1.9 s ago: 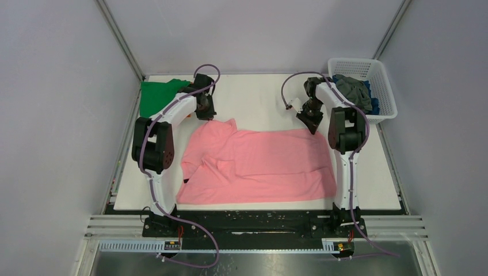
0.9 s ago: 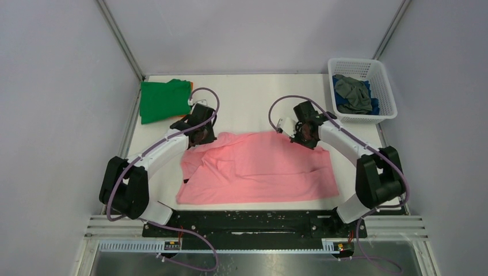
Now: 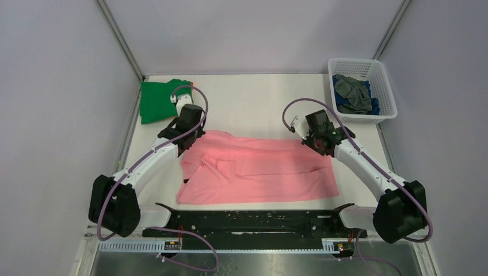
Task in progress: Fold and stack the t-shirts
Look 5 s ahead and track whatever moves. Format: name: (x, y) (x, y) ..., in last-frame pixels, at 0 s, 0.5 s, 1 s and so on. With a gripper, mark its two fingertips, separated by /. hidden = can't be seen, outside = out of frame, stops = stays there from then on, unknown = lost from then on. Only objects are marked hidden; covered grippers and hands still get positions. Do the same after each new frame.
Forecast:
pink t-shirt: (255, 170) (255, 178) stops
robot's left gripper: (195, 129)/(196, 129) (191, 146)/(192, 146) (189, 168)/(192, 167) (177, 167)/(196, 153) (186, 161)/(206, 151) (205, 165)/(224, 158) (218, 177)/(237, 174) (214, 169)/(235, 168) (211, 168)/(221, 168) (214, 175)/(215, 175) (214, 187)/(221, 189)
robot's right gripper: (322, 146)/(322, 145) (320, 160)/(321, 160) (320, 173)/(321, 171) (312, 158)/(336, 148) (287, 159)/(308, 156) (287, 158)/(308, 157) (288, 157)/(308, 156) (289, 157)/(309, 157) (291, 163)/(311, 163) (291, 166)/(312, 165) (291, 168)/(312, 167)

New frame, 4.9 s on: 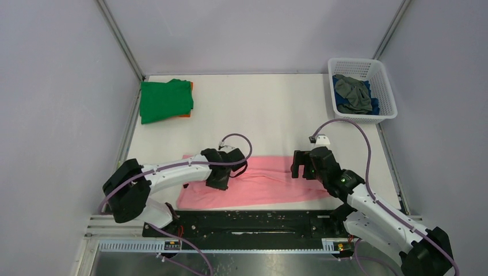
pink t-shirt: (254, 181) (254, 181) (258, 176) (267, 157) (265, 143) (265, 143) (265, 143) (265, 143) (265, 142) (266, 145) (268, 151)
robot's left gripper: (214, 186)/(220, 187) (215, 193)/(237, 199) (221, 172)/(239, 163) (241, 120)/(258, 111) (263, 101)/(274, 89) (252, 106)/(269, 97) (237, 189)/(254, 190) (248, 204)/(258, 205) (257, 202)/(257, 202) (251, 203)/(251, 203) (245, 211)/(245, 211)
robot's right gripper: (291, 168)/(312, 167) (291, 168)/(312, 167) (290, 169)/(310, 174) (272, 170)/(291, 174) (248, 188)/(267, 186) (274, 185)/(294, 183) (277, 192)/(295, 189) (277, 196)/(290, 195) (283, 196)/(291, 195) (292, 199)/(292, 199) (296, 211)/(296, 211)

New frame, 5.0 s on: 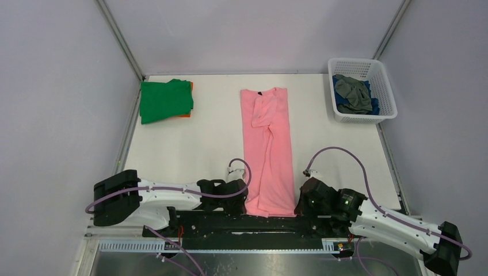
pink t-shirt: (268, 152) (268, 151) (268, 139) (268, 133) (268, 132) (268, 132) (268, 132) (268, 133) (264, 158) (262, 165) (262, 162)
robot's left gripper: (245, 212)/(246, 212) (254, 215)/(254, 216) (256, 163)/(257, 163) (249, 141)/(250, 141) (248, 135)/(250, 135) (234, 141)/(253, 136) (238, 168)/(253, 166) (249, 171)/(249, 171) (245, 192)/(246, 192) (242, 187)/(243, 187) (235, 153)/(235, 153)
robot's right gripper: (295, 212)/(295, 212) (290, 211)/(290, 211) (289, 170)/(289, 170) (288, 142)/(288, 142) (286, 134)/(287, 134) (280, 134)/(297, 139) (286, 165)/(298, 170) (288, 171)/(288, 171) (282, 195)/(282, 195) (287, 195)/(287, 195) (289, 164)/(289, 164)

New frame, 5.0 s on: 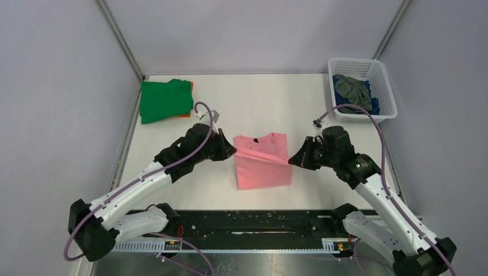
pink t-shirt: (262, 162) (262, 159) (262, 157) (263, 158) (261, 155) (240, 138) (205, 110) (186, 93) (181, 91) (177, 92) (170, 94)
robot's left gripper: (235, 149)/(235, 149) (235, 134)/(235, 134) (229, 134)/(241, 129) (231, 147)/(246, 141) (246, 150)/(247, 150) (223, 126)/(224, 127) (189, 91)/(190, 91) (181, 74)/(182, 74) (170, 75)/(171, 75) (162, 80)/(162, 80) (151, 89)/(152, 89)
robot's right gripper: (290, 161)/(290, 161) (284, 143)/(284, 143) (273, 128)/(288, 136) (282, 139)/(297, 146) (308, 142)/(327, 149) (314, 144)/(333, 151) stops

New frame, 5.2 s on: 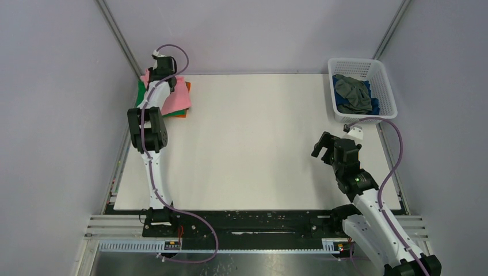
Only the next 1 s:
robot's left gripper: (147, 89)/(148, 89) (132, 83)/(150, 83) (158, 77)/(178, 75)

